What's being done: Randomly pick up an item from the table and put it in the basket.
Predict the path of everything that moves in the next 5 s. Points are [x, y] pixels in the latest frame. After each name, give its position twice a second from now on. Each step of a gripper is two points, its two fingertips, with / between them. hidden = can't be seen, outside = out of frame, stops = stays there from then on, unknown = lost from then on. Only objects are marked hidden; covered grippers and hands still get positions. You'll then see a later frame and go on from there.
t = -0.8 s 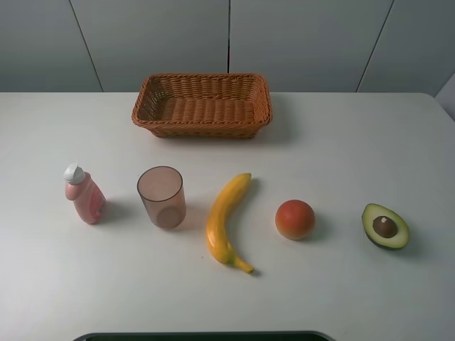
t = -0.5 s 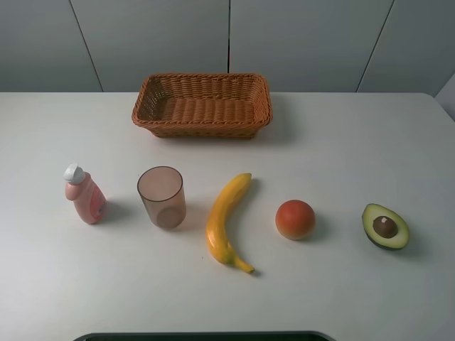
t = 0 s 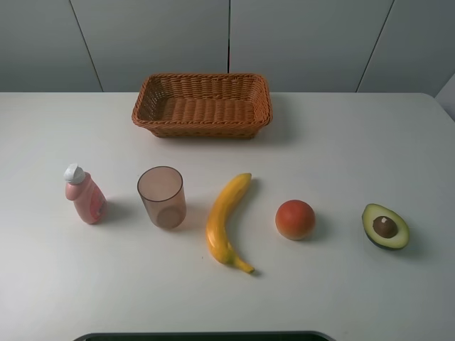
avocado half: [385, 227] [385, 227] [385, 227] [385, 227] [385, 227] [385, 227] [385, 227] [385, 227] [385, 227] [385, 227] [385, 199]
black robot gripper: outside outside outside outside outside [441, 105]/[454, 99] [395, 179]/[435, 171] [367, 224]/[419, 214] [358, 238]/[410, 225] [359, 241]/[406, 228] [363, 210]/[404, 199]

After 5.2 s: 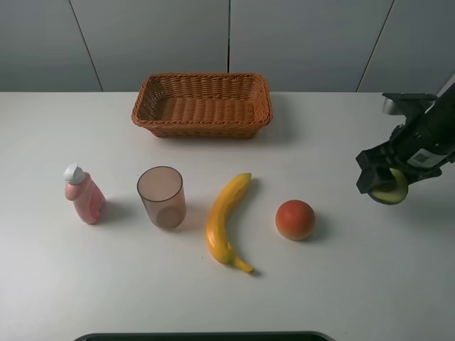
avocado half: [385, 182] [343, 17] [273, 63] [234, 91] [234, 95] [240, 100] [245, 104] stops
black robot gripper: [363, 192]/[405, 182] [317, 27]/[361, 15] [250, 70]/[289, 64] [213, 96]/[248, 93] [212, 101]/[249, 96] [261, 52]/[301, 41] [299, 15]/[341, 0] outside outside outside outside

